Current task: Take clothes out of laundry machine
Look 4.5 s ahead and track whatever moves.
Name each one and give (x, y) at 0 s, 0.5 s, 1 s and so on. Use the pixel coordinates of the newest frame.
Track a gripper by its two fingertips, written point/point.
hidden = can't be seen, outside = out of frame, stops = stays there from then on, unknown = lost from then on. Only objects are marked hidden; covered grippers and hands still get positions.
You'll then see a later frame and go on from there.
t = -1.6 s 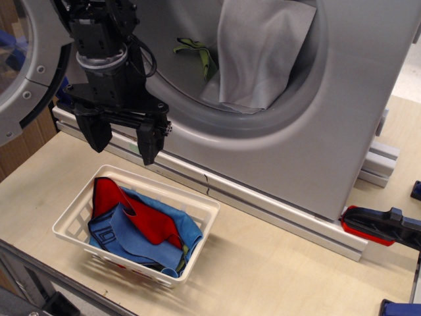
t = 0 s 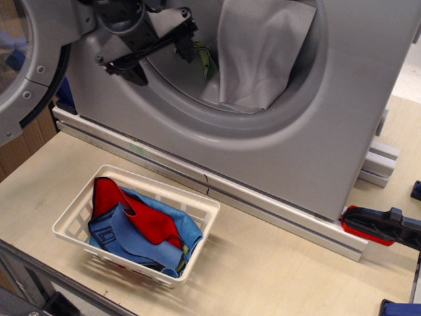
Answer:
green cloth with dark trim: (199, 56) (199, 56) (199, 56) (201, 59) (190, 59) (176, 111) (170, 198) (158, 227) (154, 222) (168, 225)
black robot gripper: (144, 85)/(190, 63) (165, 77)/(206, 56) (185, 69)/(222, 49) (193, 73)/(209, 64) (184, 67)/(194, 63) (171, 113)/(182, 110) (164, 197)/(176, 194) (151, 227)/(163, 225) (129, 223)/(160, 219) (116, 198)/(172, 191)

